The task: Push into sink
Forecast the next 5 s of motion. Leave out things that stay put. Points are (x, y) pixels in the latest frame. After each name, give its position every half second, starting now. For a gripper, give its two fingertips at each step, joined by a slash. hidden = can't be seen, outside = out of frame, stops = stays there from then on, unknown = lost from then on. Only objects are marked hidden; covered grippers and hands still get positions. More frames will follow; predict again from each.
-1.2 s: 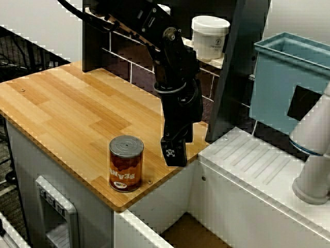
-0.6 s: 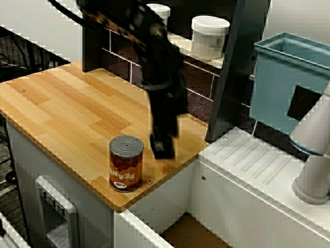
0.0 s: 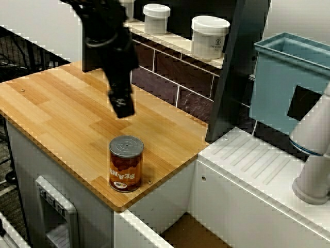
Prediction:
orange can of beans: (126, 164) (126, 164) (126, 164) (126, 164) (133, 164) (163, 196) (194, 228) (211, 241) stops
black robot gripper: (123, 116)/(129, 114) (82, 120)/(87, 118) (64, 145)/(71, 142) (82, 181)/(89, 178) (95, 193)/(103, 190) (121, 191)/(127, 187) (147, 188)/(151, 185) (157, 189)/(161, 186) stops

